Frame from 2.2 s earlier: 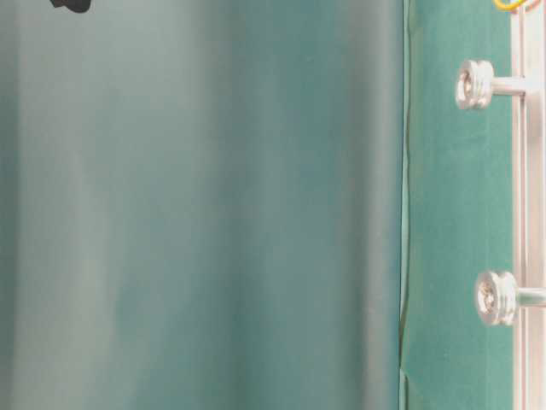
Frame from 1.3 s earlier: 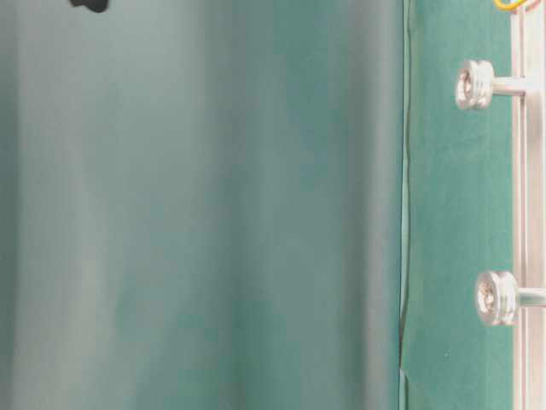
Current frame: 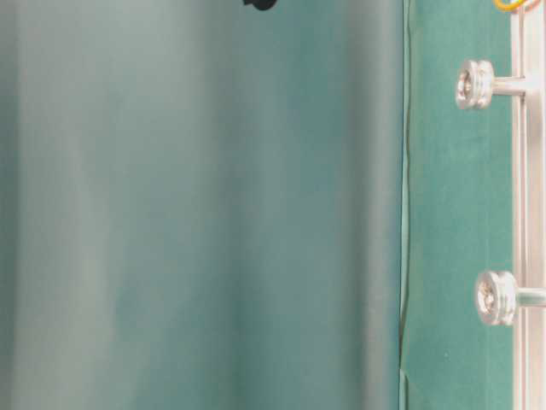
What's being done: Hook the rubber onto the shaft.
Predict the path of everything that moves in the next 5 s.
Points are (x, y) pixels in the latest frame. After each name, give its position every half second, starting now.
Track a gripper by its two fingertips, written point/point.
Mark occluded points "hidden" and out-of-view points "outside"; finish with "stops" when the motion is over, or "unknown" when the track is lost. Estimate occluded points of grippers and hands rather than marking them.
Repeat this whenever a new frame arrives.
orange rubber band: (509, 3) (509, 3) (509, 3) (509, 3) hidden hidden (390, 3) (346, 7) (338, 9) (337, 16) (335, 43)

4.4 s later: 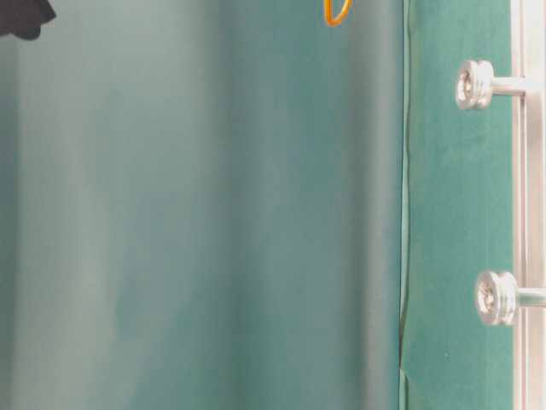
orange rubber band: (337, 10) (337, 36) (329, 68) (356, 74) (384, 79) (401, 82) (410, 83) (411, 82) (418, 81) (430, 78) (447, 75)
black robot gripper: outside outside (325, 19)/(323, 31) (357, 27)/(355, 39) (389, 36)/(387, 46) (409, 39)/(406, 50) (421, 39)/(419, 50) (422, 38)/(420, 49) (429, 34)/(426, 45) (443, 27)/(440, 37) (462, 17)/(459, 27)

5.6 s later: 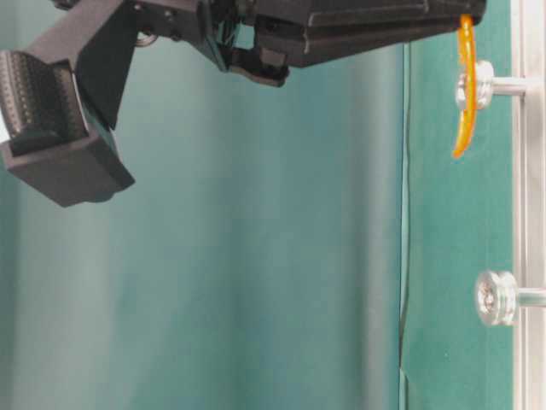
orange rubber band: (466, 72) (472, 65) (473, 67) (469, 84) (459, 116) (451, 144) (446, 152) (442, 153) (440, 155) (443, 154) (445, 159)
black robot gripper: (485, 5)/(481, 15) (497, 1)/(492, 9) (502, 24)/(500, 23) (496, 86)/(499, 73) (470, 157)/(476, 144) (449, 223)/(457, 210) (435, 250)/(444, 236) (424, 258)/(433, 243) (417, 263)/(425, 249) (416, 264)/(424, 252) (420, 272)/(426, 261)

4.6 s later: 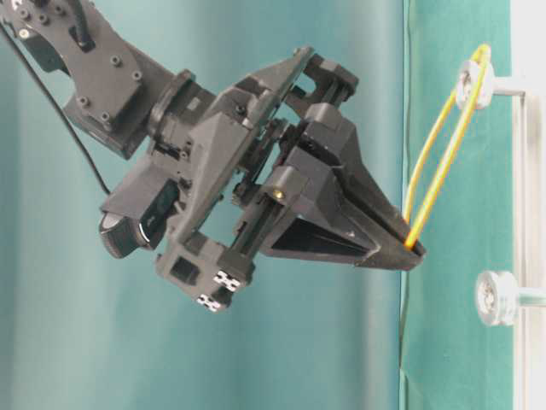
orange rubber band: (444, 154) (445, 160) (451, 173) (447, 187) (452, 190) (461, 191) (470, 200) (483, 203) (489, 205) (493, 206) (494, 200)
black robot gripper: (417, 264)/(425, 252) (422, 275)/(428, 265) (435, 299)/(441, 288) (427, 325)/(432, 314) (440, 332)/(445, 321) (460, 333)/(465, 322) (480, 350)/(484, 339) (508, 357)/(512, 345) (521, 359)/(525, 347) (528, 355)/(532, 343) (530, 322)/(534, 309)

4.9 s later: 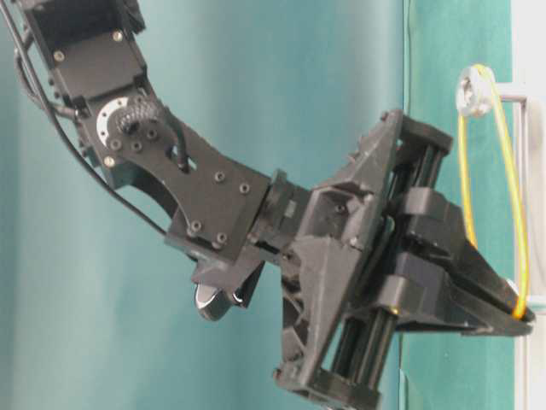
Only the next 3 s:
black robot gripper: (531, 330)/(534, 317) (528, 286)/(531, 274) (528, 268)/(531, 256) (527, 251)/(531, 239) (525, 261)/(530, 216) (501, 284)/(513, 191) (470, 286)/(486, 196)

